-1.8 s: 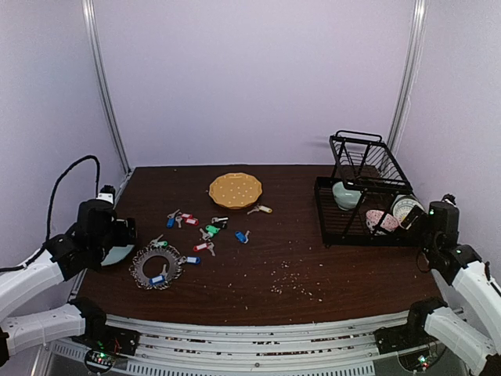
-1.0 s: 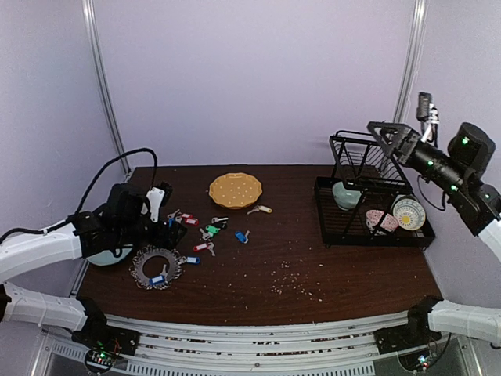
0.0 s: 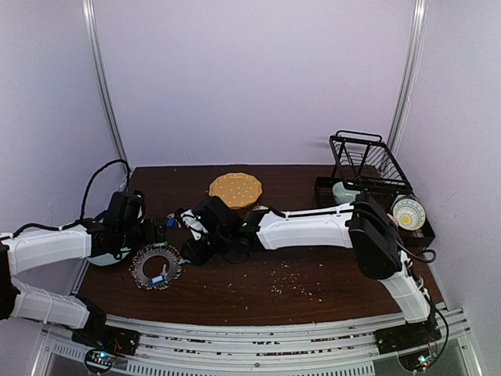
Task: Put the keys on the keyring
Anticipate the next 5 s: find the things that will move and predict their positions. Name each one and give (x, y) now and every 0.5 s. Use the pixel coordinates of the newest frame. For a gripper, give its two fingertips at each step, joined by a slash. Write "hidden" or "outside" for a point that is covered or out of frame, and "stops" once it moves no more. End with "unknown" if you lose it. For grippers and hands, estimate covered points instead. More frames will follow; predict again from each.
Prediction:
large metal keyring disc with tagged keys: (157, 266) (157, 266) (157, 266) (157, 266) (157, 265) (156, 265) (157, 265) (157, 265) (158, 264) (166, 271) (196, 267)
left gripper: (165, 226)/(165, 237) (165, 226)/(165, 237) (165, 226)/(165, 237) (166, 226)/(166, 237) (166, 226)/(166, 237) (167, 226)/(167, 237) (164, 223)/(164, 234) (162, 220)/(162, 231) (161, 219)/(161, 231) (164, 211)/(162, 217) (179, 218)/(178, 224)
right gripper: (183, 257)/(192, 264) (177, 271)/(185, 279) (172, 280)/(178, 288) (169, 278)/(175, 287) (169, 277)/(175, 286) (177, 263)/(183, 272) (177, 280)/(182, 287) (174, 280)/(179, 288) (174, 279)/(178, 285) (186, 260)/(188, 264) (213, 248)/(214, 252)

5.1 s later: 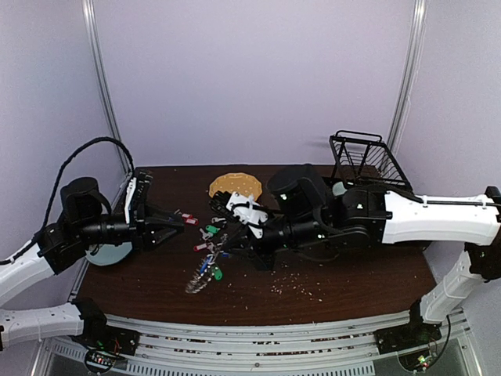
large metal keyring disc with tagged keys: (207, 265) (208, 267) (208, 267) (206, 266) (208, 267) (210, 267) (211, 269) (211, 268) (210, 274) stops
left gripper: (185, 222)/(184, 229) (200, 241)/(198, 249) (208, 244)/(206, 253) (212, 238)/(211, 246) (215, 242)/(214, 246) (217, 243)/(216, 246) (216, 244)/(215, 247) (210, 243)/(209, 246) (203, 248)/(203, 252) stops
right gripper: (222, 246)/(222, 250) (219, 245)/(220, 249) (218, 244)/(219, 248) (217, 243)/(218, 248) (217, 243)/(218, 248) (218, 243)/(219, 248) (217, 242)/(219, 249) (219, 239)/(218, 254) (229, 236)/(228, 255) (228, 237)/(227, 255) (221, 239)/(221, 254)

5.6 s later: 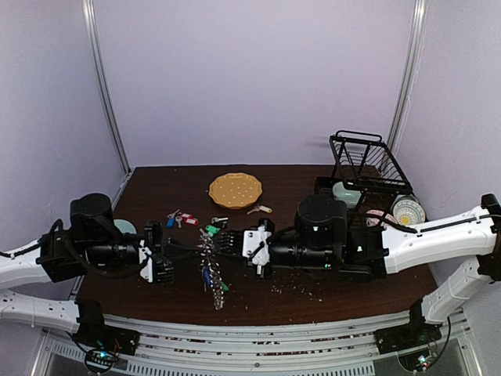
large metal keyring disc with tagged keys: (212, 273) (205, 274) (213, 271) (212, 270) (212, 265) (209, 264) (207, 266) (209, 268) (213, 268) (202, 270) (199, 266)
left gripper: (203, 248)/(203, 251) (203, 248)/(203, 251) (203, 247)/(203, 250) (203, 247)/(203, 250) (201, 242)/(201, 245) (200, 239)/(200, 242) (201, 239)/(201, 242) (201, 238)/(201, 243) (198, 225)/(203, 240) (203, 229)/(206, 237) (203, 227)/(203, 238)
right gripper: (213, 242)/(214, 252) (207, 251)/(209, 260) (206, 247)/(208, 257) (205, 246)/(207, 255) (207, 242)/(208, 251) (206, 238)/(208, 247) (203, 237)/(205, 246) (203, 238)/(204, 246) (218, 231)/(218, 235) (213, 227)/(213, 232) (209, 226)/(209, 230)

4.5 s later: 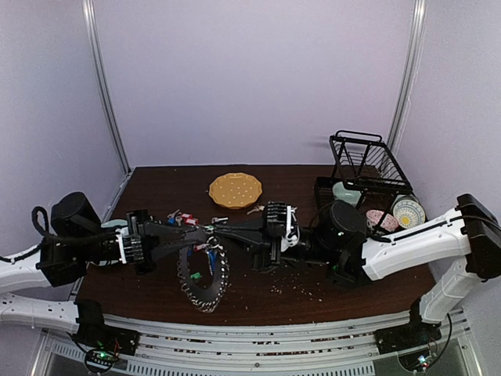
large metal keyring disc with tagged keys: (203, 270) (199, 266) (199, 267) (200, 269) (201, 262) (201, 260) (203, 257) (207, 246) (212, 234) (214, 248) (212, 247)
left gripper: (204, 230)/(207, 237) (202, 227)/(202, 238) (204, 223)/(204, 235) (200, 211)/(202, 228) (197, 207)/(198, 224) (200, 207)/(201, 224) (209, 211)/(210, 221) (211, 209)/(211, 213) (211, 202)/(211, 207) (211, 211)/(210, 216) (210, 211)/(210, 216)
right gripper: (213, 227)/(213, 232) (209, 226)/(209, 230) (207, 227)/(207, 232) (206, 231)/(206, 235) (208, 225)/(208, 229) (209, 222)/(209, 226) (210, 219)/(210, 224) (218, 208)/(217, 216) (228, 196)/(226, 209) (209, 214)/(211, 221) (207, 214)/(209, 220)

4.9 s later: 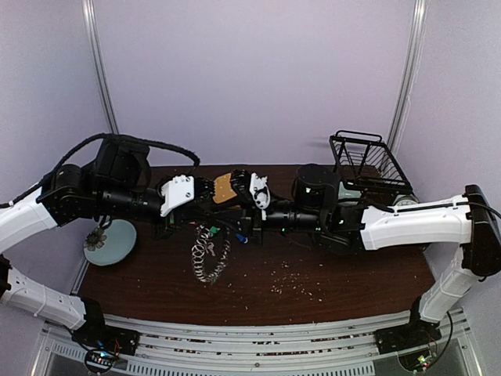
large metal keyring disc with tagged keys: (211, 249) (213, 242) (215, 252) (238, 245) (273, 240) (284, 237) (284, 236) (284, 237) (285, 237) (293, 232) (304, 230)
key with red tag: (204, 248) (204, 248) (204, 248) (204, 248) (204, 248) (205, 248) (205, 248) (206, 248) (207, 249) (242, 265) (266, 306)
key with green tag: (209, 232) (209, 232) (209, 232) (209, 232) (209, 232) (209, 232) (209, 232) (210, 232) (213, 236) (250, 265) (270, 308)
left gripper: (211, 211)/(210, 216) (209, 211)/(209, 215) (208, 208)/(209, 217) (204, 189)/(211, 212) (208, 227)/(206, 236) (210, 239)/(206, 243) (211, 239)/(207, 244) (212, 240)/(208, 244) (214, 241)/(210, 244) (247, 250)/(245, 253) (268, 292)/(266, 294)
right gripper: (207, 214)/(209, 220) (207, 214)/(209, 220) (211, 217)/(213, 221) (241, 214)/(242, 218) (277, 210)/(277, 214) (287, 209)/(288, 212) (287, 210)/(288, 213) (287, 211)/(288, 214) (287, 211)/(288, 214) (299, 205)/(300, 208) (309, 200)/(310, 204)

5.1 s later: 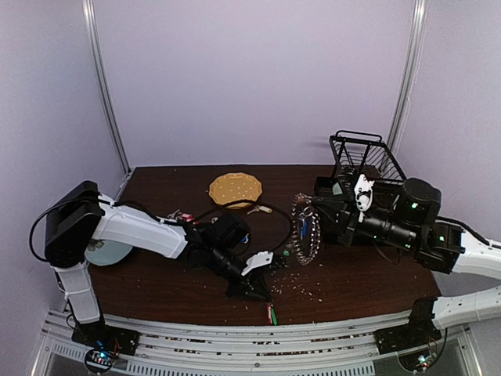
large metal keyring disc with tagged keys: (305, 230) (271, 238) (230, 248) (213, 252) stops
key with red tag: (269, 313) (261, 300) (256, 292) stops
key with green tag: (273, 314) (272, 298) (271, 290) stops
left gripper: (272, 298)/(269, 300) (243, 258)/(243, 267) (209, 215)/(212, 232) (205, 206)/(208, 216) (205, 208)/(207, 215) (209, 208)/(209, 212) (209, 214)/(209, 217) (209, 220)/(209, 223) (210, 221)/(210, 224) (210, 220)/(210, 223) (204, 207)/(205, 221)
right gripper: (311, 200)/(312, 204) (273, 206)/(274, 210) (229, 213)/(229, 217) (212, 209)/(212, 214) (211, 208)/(211, 213) (209, 206)/(209, 211) (211, 208)/(211, 216) (213, 210)/(213, 222) (208, 214)/(209, 224) stops

